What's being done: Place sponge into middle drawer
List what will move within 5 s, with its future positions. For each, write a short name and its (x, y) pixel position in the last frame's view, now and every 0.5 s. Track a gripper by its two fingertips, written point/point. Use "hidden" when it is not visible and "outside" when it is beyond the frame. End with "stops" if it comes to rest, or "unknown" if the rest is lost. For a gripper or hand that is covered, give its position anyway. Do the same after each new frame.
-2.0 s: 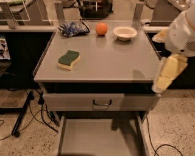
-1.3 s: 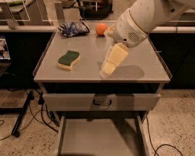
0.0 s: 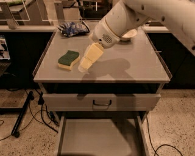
robot gripper: (82, 70)/(90, 37) (76, 66)/(84, 37) (70, 62)/(78, 34) (70, 64)/(79, 37) (70, 68)/(80, 42) (66, 67)/(77, 43) (62, 66)/(73, 41) (62, 67)/(73, 44) (62, 70)/(73, 47) (63, 72)/(72, 50) (64, 70)/(71, 52)

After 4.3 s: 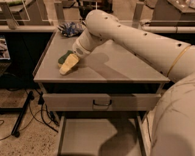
green and yellow sponge: (69, 60) (69, 60) (68, 60) (67, 59) (66, 59) (75, 72) (93, 87) (103, 92) (106, 99) (105, 108) (107, 117)
robot gripper: (62, 73)/(72, 50) (64, 71)/(71, 52) (65, 69)/(70, 53) (64, 68)/(69, 52) (65, 70)/(70, 51) (76, 84)/(80, 60) (97, 103)/(96, 73) (108, 108)/(105, 76) (110, 115)/(108, 84) (108, 123)/(108, 94) (108, 131)/(110, 106)

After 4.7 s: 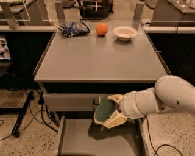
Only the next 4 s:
green and yellow sponge: (105, 111) (107, 121) (108, 127) (109, 133) (109, 138) (110, 138) (110, 139) stops
robot gripper: (107, 126)/(108, 98) (108, 134)/(111, 110) (108, 139)/(113, 118) (108, 143)/(114, 125) (107, 147)/(115, 132) (108, 147)/(115, 132) (108, 147)/(115, 132) (107, 148)/(116, 132) (104, 151)/(117, 130)

